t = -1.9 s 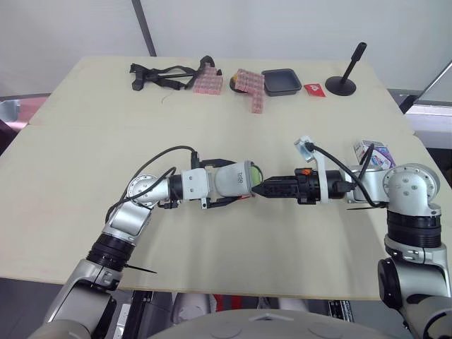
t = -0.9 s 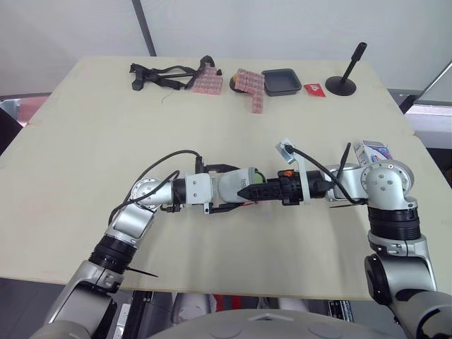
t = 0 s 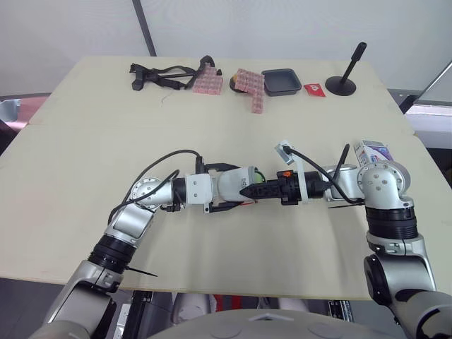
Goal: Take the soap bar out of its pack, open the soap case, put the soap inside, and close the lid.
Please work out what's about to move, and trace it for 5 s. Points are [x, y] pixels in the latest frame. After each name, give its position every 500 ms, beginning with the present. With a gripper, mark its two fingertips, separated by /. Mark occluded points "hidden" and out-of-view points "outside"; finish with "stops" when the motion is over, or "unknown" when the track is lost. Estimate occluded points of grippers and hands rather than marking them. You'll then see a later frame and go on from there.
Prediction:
white soap case body: [239, 184] [239, 186] [241, 186] [251, 187] [260, 177] [258, 180] [256, 183] [255, 186] [255, 185] [255, 186] [255, 189]
green soap bar: [249, 183] [249, 184] [251, 184] [260, 184] [268, 175] [265, 178] [263, 181] [261, 183] [261, 183] [261, 184] [261, 187]
left gripper: [242, 167]/[244, 202] [241, 166]/[244, 204] [222, 167]/[225, 202] [220, 162]/[226, 192] [241, 157]/[249, 187] [247, 160]/[253, 192] [252, 163]/[257, 196] [257, 165]/[261, 199] [258, 168]/[262, 196] [257, 172]/[261, 195] [255, 176]/[260, 198]
right gripper: [239, 192]/[244, 189] [238, 194]/[244, 190] [241, 194]/[246, 189] [251, 196]/[256, 183] [265, 189]/[266, 169] [263, 192]/[264, 172] [261, 194]/[262, 174] [260, 196]/[260, 176] [260, 196]/[260, 175] [261, 198]/[261, 174] [262, 203]/[262, 171]

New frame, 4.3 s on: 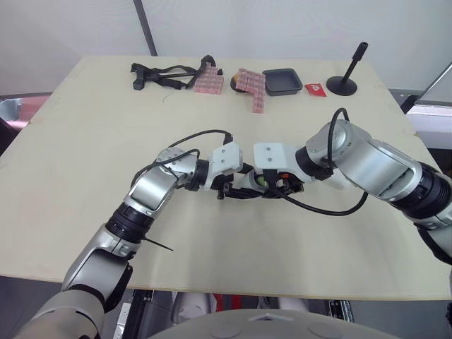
white soap case body: [256, 185] [255, 188] [254, 191] [250, 186] [251, 187] [249, 195] [246, 201] [246, 198] [246, 198] [250, 200] [251, 202]
green soap bar: [261, 183] [261, 186] [259, 189] [254, 183] [252, 182] [250, 190] [246, 198] [246, 196] [246, 196] [250, 197] [252, 199]
left gripper: [258, 170]/[262, 194] [256, 174]/[260, 197] [252, 179]/[255, 201] [247, 173]/[252, 195] [245, 174]/[252, 195] [244, 183]/[252, 203] [241, 189]/[247, 210] [241, 186]/[247, 208] [241, 186]/[247, 208] [245, 188]/[251, 211] [247, 190]/[253, 213]
right gripper: [261, 196]/[261, 175] [262, 201]/[262, 173] [265, 205]/[266, 170] [267, 200]/[268, 169] [264, 202]/[266, 171] [269, 216]/[270, 183] [282, 211]/[284, 182] [310, 179]/[318, 155] [310, 179]/[318, 155] [342, 177]/[354, 154] [348, 180]/[360, 157]

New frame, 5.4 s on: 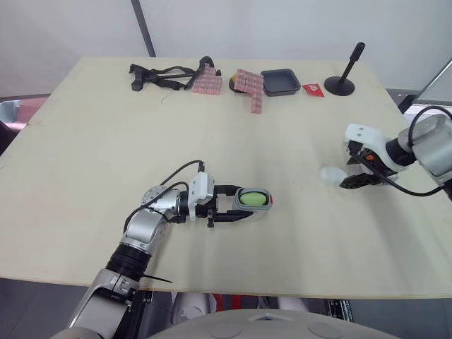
white soap case body: [252, 202] [252, 202] [252, 202] [253, 201] [254, 199] [258, 194] stops
green soap bar: [253, 199] [253, 199] [253, 199] [254, 198] [255, 195] [259, 189] [259, 189] hidden hidden hidden hidden
white soap case lid: [334, 177] [333, 176] [333, 176] [329, 174] [314, 170] [280, 167] [265, 178] [260, 183] stops
left gripper: [247, 190]/[254, 213] [247, 190]/[254, 212] [247, 190]/[254, 212] [248, 189]/[255, 211] [249, 187]/[257, 208] [253, 182]/[261, 203] stops
right gripper: [339, 186]/[346, 163] [334, 186]/[340, 164] [330, 186]/[335, 165] [329, 183]/[332, 165] [315, 178]/[316, 158] [283, 177]/[280, 155] [269, 189]/[265, 167] [264, 193]/[261, 170] [263, 193]/[260, 170] [261, 193]/[258, 171] [263, 196]/[260, 172]

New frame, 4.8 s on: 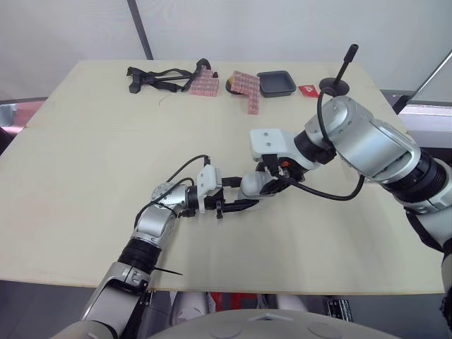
right gripper: [259, 194]/[256, 171] [269, 201]/[265, 175] [279, 208]/[274, 179] [289, 210]/[285, 182] [296, 201]/[295, 186] [288, 186]/[288, 185] [259, 171]/[259, 169] [252, 175]/[252, 173] [255, 180]/[255, 177] [256, 180]/[256, 178] [264, 183]/[265, 170]

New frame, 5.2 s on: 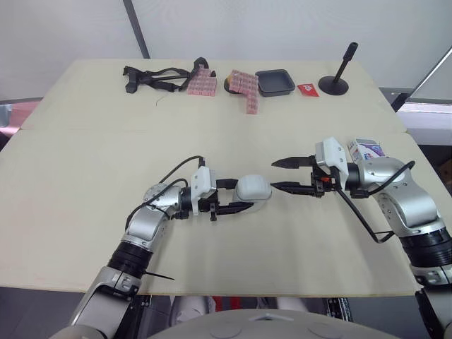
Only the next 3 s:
white soap case body: [251, 196] [245, 198] [239, 200] [238, 208] stops
white soap case lid: [254, 187] [246, 181] [240, 174] [239, 184] stops
left gripper: [246, 184]/[254, 204] [242, 188]/[249, 199] [239, 191]/[244, 191] [238, 201]/[243, 198] [244, 206]/[250, 202] [211, 186]/[222, 198] [192, 164]/[207, 184]
right gripper: [270, 184]/[271, 165] [277, 200]/[277, 170] [282, 212]/[281, 174] [281, 214]/[279, 177] [280, 216]/[278, 179] [279, 211]/[278, 175] [280, 202]/[285, 170]

